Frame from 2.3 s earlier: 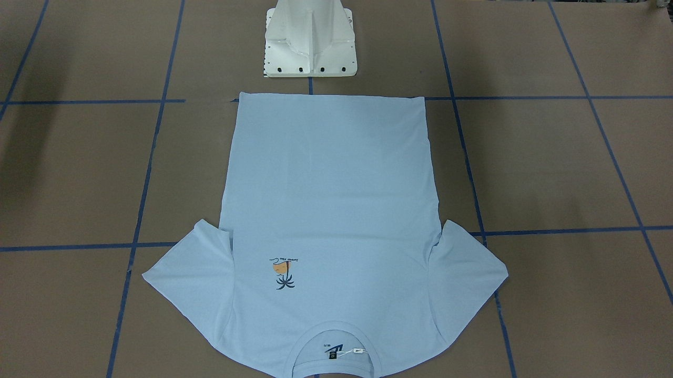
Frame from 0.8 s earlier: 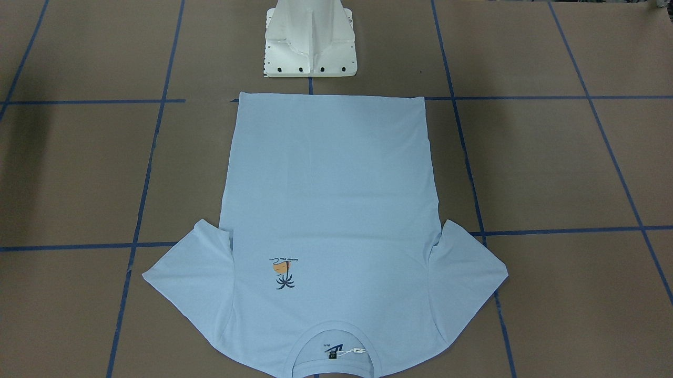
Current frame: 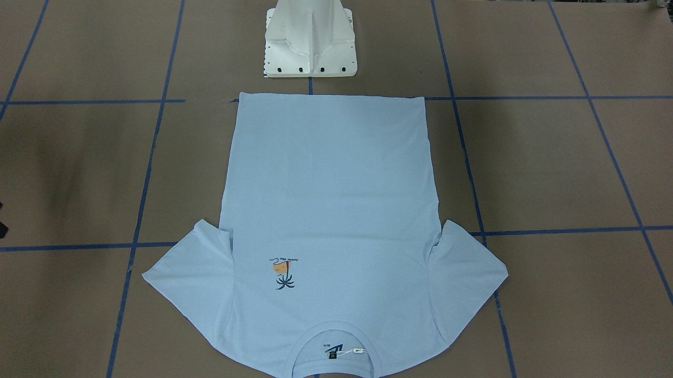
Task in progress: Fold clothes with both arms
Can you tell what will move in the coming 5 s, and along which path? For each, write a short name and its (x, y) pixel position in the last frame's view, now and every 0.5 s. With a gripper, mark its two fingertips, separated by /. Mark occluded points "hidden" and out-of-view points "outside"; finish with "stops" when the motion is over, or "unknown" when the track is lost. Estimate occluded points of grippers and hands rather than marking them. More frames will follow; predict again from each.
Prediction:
robot's right gripper: outside (122, 260)/(84, 266) (158, 265)/(132, 268) (156, 275)/(132, 278) (155, 276)/(135, 278) (152, 276)/(141, 278) (153, 278)/(153, 278) (182, 270)/(181, 270) (236, 264)/(235, 264) (256, 264)/(256, 264) (263, 264)/(262, 264)

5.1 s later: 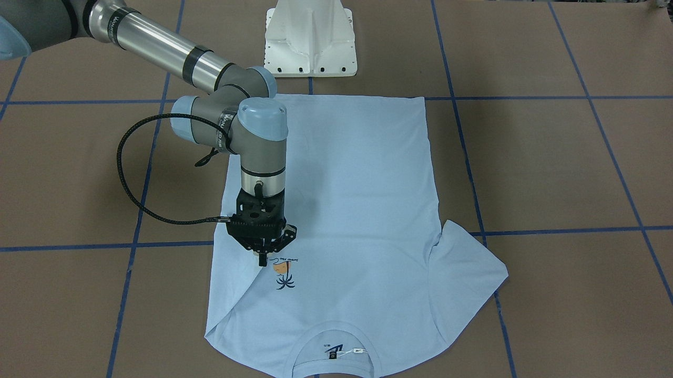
robot's left gripper: outside outside outside outside/(672, 155) (658, 211)/(619, 203) (574, 252)/(548, 249) (527, 268)/(505, 267) (512, 270)/(494, 269) (505, 268)/(492, 268) (492, 268)/(491, 268) (449, 257)/(449, 257)
robot's right gripper: (264, 264)/(263, 264) (275, 264)/(266, 263) (294, 262)/(252, 261) (230, 282)/(180, 287) (93, 287)/(36, 302) outside outside stops

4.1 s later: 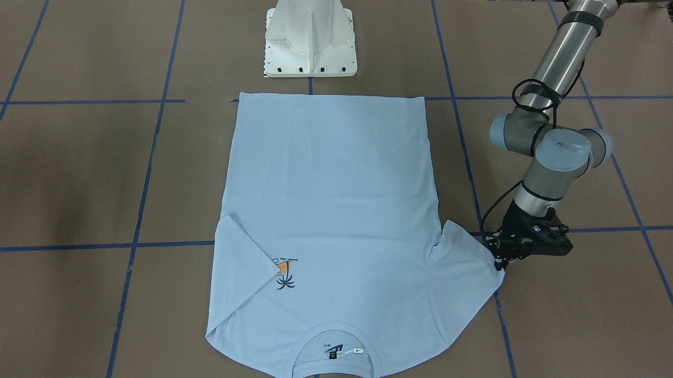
robot's left gripper: (500, 268)/(496, 268) (487, 266)/(487, 266) (433, 257)/(432, 257) (405, 265)/(404, 265) (411, 262)/(392, 263) (427, 238)/(388, 237) (427, 201)/(388, 195) (432, 151)/(398, 145) (434, 109)/(406, 109) (427, 102)/(411, 105) (429, 104)/(414, 107)
robot's right gripper: outside outside outside outside (15, 270)/outside (125, 233)/(77, 239) (203, 157)/(166, 156) (235, 108)/(208, 104) (238, 87)/(217, 81) (247, 81)/(226, 74) (248, 81)/(227, 75)

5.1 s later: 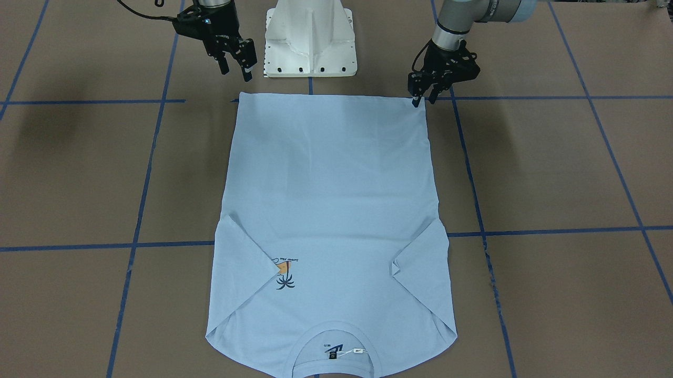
light blue T-shirt: (331, 235) (331, 235) (331, 235) (331, 235) (331, 235) (331, 235) (331, 235) (331, 234) (329, 230) (327, 226) (323, 208)
robot's left gripper: (429, 104)/(414, 107) (427, 102)/(412, 105) (425, 100)/(410, 103) (418, 102)/(414, 103) (416, 102)/(415, 102) (413, 100)/(412, 100) (412, 100)/(412, 100) (412, 101)/(412, 101) (412, 100)/(411, 100) (408, 97)/(408, 97) (395, 40)/(394, 40)
robot's right gripper: (248, 81)/(227, 75) (248, 82)/(227, 75) (248, 83)/(226, 76) (247, 83)/(226, 76) (253, 88)/(231, 82) (258, 99)/(240, 94) (254, 103)/(237, 98) (253, 103)/(237, 98) (249, 101)/(242, 99) (243, 97)/(243, 97) (218, 48)/(217, 48)

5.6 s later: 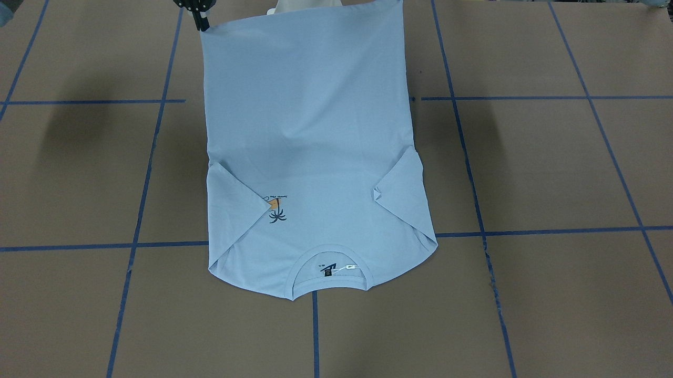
light blue T-shirt: (313, 154) (317, 186) (321, 215) stops
robot's left gripper: (398, 2)/(397, 2) (418, 69)/(417, 69) (424, 151)/(423, 151) (436, 212)/(436, 212) (440, 241)/(439, 241) (439, 241)/(435, 241) (450, 221)/(425, 219) (443, 170)/(408, 165) (429, 152)/(404, 152) (425, 148)/(403, 148) (416, 145)/(399, 144)
robot's right gripper: (205, 32)/(204, 32) (193, 101)/(192, 101) (196, 192)/(195, 192) (209, 250)/(209, 249) (211, 268)/(211, 268) (222, 268)/(210, 264) (238, 263)/(200, 258) (222, 261)/(179, 262) stops

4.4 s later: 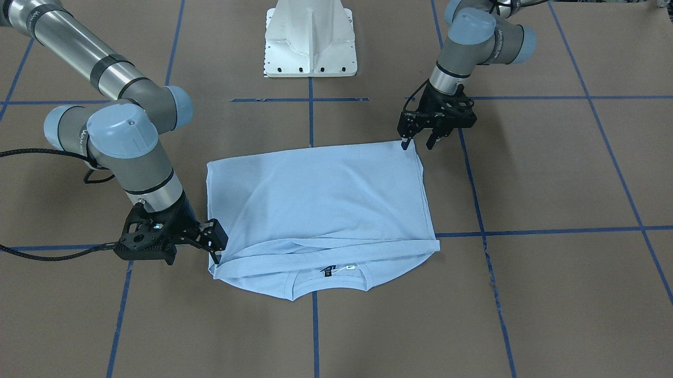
light blue T-shirt: (321, 215) (321, 215) (322, 216) (325, 219) (340, 230) (370, 251) (400, 273) stops
robot's left gripper: (427, 149)/(404, 149) (418, 145)/(399, 145) (412, 144)/(400, 144) (410, 145)/(409, 145) (444, 178)/(444, 178) (494, 258)/(493, 258) (533, 314)/(532, 314) (533, 297)/(502, 292) (532, 288)/(490, 280) stops
robot's right gripper: (218, 261)/(175, 262) (217, 261)/(175, 262) (216, 261)/(173, 262) (215, 261)/(173, 262) (215, 261)/(173, 262) (216, 261)/(174, 261) (225, 258)/(183, 258) (280, 256)/(244, 250) (315, 262)/(289, 253) stops

